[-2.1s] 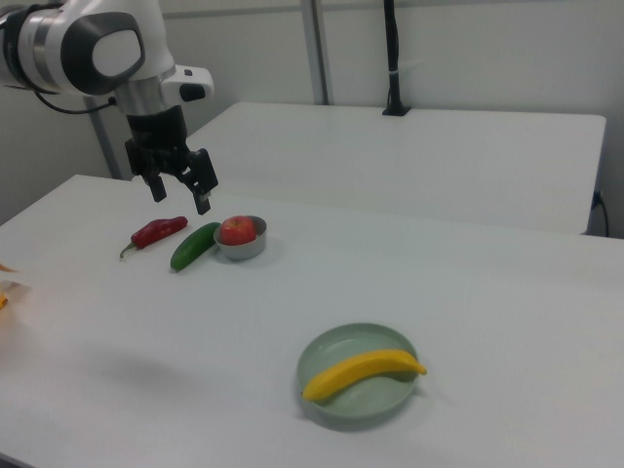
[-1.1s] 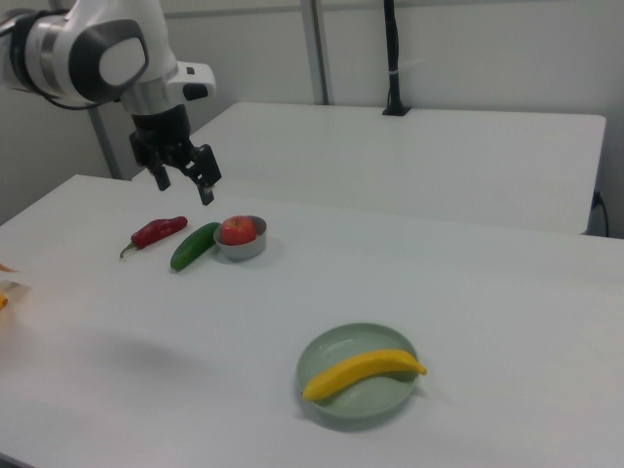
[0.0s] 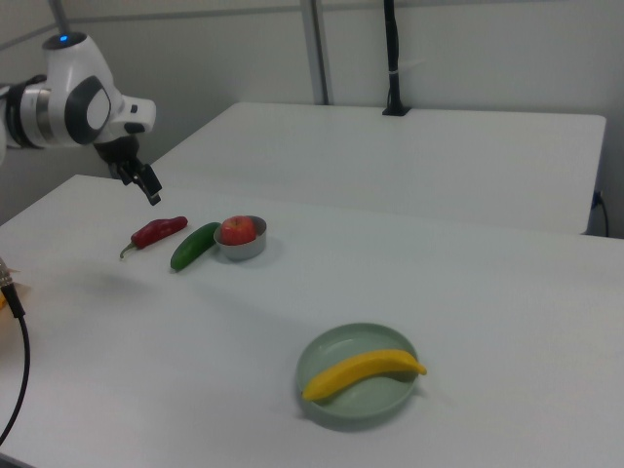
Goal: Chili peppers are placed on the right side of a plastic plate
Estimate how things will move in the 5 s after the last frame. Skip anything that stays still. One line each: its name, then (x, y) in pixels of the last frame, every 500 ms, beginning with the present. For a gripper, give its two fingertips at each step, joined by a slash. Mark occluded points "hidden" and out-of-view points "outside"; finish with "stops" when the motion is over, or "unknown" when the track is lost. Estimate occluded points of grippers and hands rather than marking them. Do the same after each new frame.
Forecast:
red chili pepper: (156, 232) (156, 232) (156, 232) (156, 232) (156, 232) (157, 232) (154, 223) (145, 199) (141, 198) (138, 207) (156, 214)
gripper: (155, 203)/(130, 184) (161, 218)/(143, 198) (165, 228)/(148, 207) (163, 234)/(146, 213) (163, 242)/(146, 221) (164, 242)/(149, 227) (161, 234)/(152, 228) (150, 199)/(141, 192) (147, 198)/(136, 191) (142, 208)/(131, 202) (160, 216)/(145, 212)

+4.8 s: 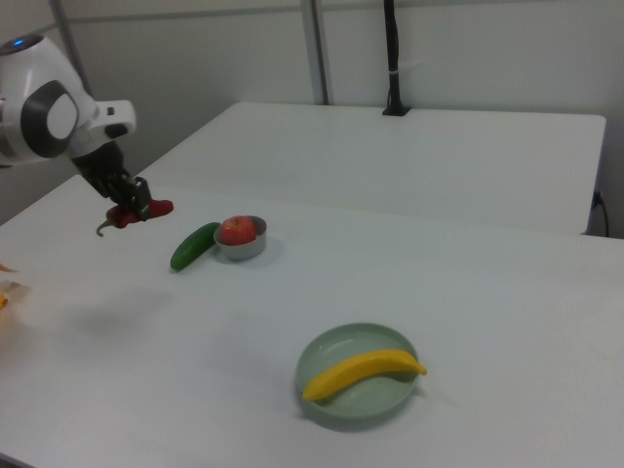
red chili pepper: (137, 213) (201, 218) (248, 244) (293, 275) (331, 299) (367, 320) (404, 342) (424, 364) (440, 382) (441, 388) (441, 389)
gripper: (145, 218)/(132, 213) (206, 220)/(189, 218) (267, 242)/(248, 240) (304, 278)/(284, 275) (358, 305)/(336, 302) (379, 324)/(357, 321) (418, 346)/(395, 343) (457, 360)/(434, 360) (460, 361)/(421, 361) (462, 353)/(408, 354) (418, 300)/(370, 291)

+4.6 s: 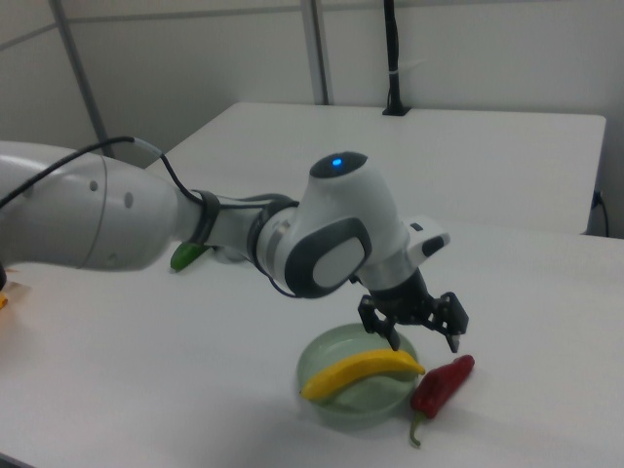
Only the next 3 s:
gripper: (456, 350)/(402, 350) (401, 286)/(355, 276) (279, 236)/(240, 222) (202, 219)/(163, 208) (181, 218)/(143, 208) (179, 226)/(137, 218) (178, 226)/(137, 219)

